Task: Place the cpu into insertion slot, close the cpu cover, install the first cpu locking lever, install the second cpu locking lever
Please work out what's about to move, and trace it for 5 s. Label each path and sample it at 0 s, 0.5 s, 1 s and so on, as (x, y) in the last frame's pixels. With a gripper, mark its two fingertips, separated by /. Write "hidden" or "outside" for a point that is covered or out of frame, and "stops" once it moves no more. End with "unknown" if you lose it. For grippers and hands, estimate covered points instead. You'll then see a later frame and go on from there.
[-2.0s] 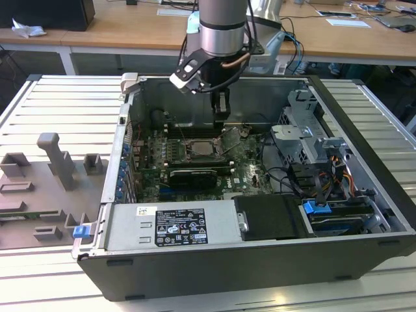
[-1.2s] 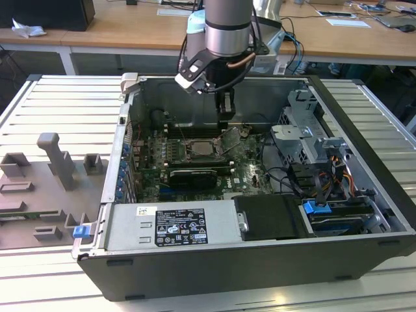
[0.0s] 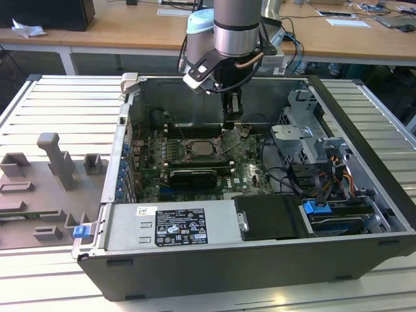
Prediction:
metal CPU socket cover: (229, 140) (229, 140) (229, 140) (229, 140) (229, 140) (229, 140) (228, 140) (226, 139) (223, 138) (219, 139) (213, 143)
gripper: (228, 130)/(228, 130) (229, 130)/(229, 130) (244, 133)/(244, 132) (248, 134)/(247, 133) (248, 136)/(247, 135) (247, 137)/(247, 136) (244, 137)/(244, 136) (241, 136)/(241, 136) (236, 136)/(236, 136) (233, 136)/(233, 136) (224, 137)/(224, 136)

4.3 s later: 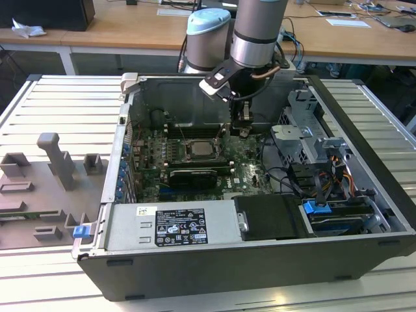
metal CPU socket cover: (221, 138) (215, 141) (210, 145) (204, 148) stops
gripper: (234, 136)/(234, 136) (228, 136)/(228, 136) (219, 138)/(219, 138) (212, 140)/(212, 140) (209, 140)/(209, 140) (207, 140)/(207, 140) (206, 140)/(206, 140) (205, 140)/(205, 140) (206, 139)/(206, 139) (206, 135)/(206, 135) (206, 131)/(206, 130)

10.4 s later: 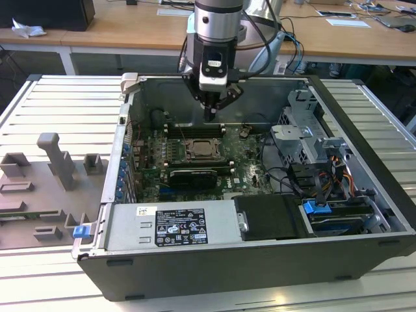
gripper: (209, 122)/(209, 122) (209, 122)/(209, 122) (209, 122)/(209, 122) (209, 123)/(209, 123) (209, 123)/(209, 123) (209, 124)/(209, 124) (205, 124)/(204, 124) (194, 124)/(194, 124) (185, 125)/(185, 125) (178, 126)/(178, 126) (173, 128)/(172, 128)

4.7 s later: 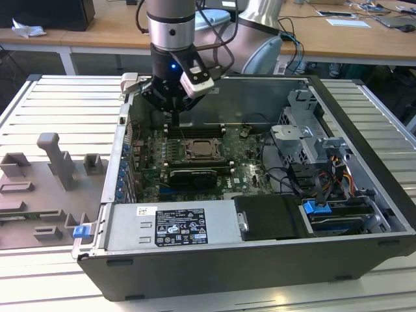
thin metal CPU locking lever: (181, 132) (181, 132) (181, 132) (181, 132) (181, 132) (182, 131) (183, 131) (185, 131) (190, 132) (196, 133) (199, 133)
gripper: (176, 127)/(176, 127) (171, 130)/(171, 130) (170, 131)/(170, 131) (170, 128)/(170, 128) (170, 126)/(170, 126) (173, 125)/(173, 125) (176, 126)/(176, 126) (181, 126)/(181, 126) (185, 126)/(185, 126) (188, 126)/(188, 126) (191, 126)/(190, 126)

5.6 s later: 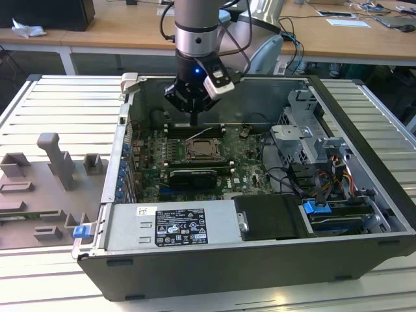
gripper: (194, 126)/(193, 126) (198, 126)/(198, 126) (200, 125)/(200, 125) (201, 127)/(201, 127) (202, 130)/(202, 130) (203, 131)/(203, 131) (204, 132)/(204, 132) (205, 132)/(205, 132) (207, 134)/(206, 134) (207, 136)/(207, 136) (207, 137)/(207, 137)

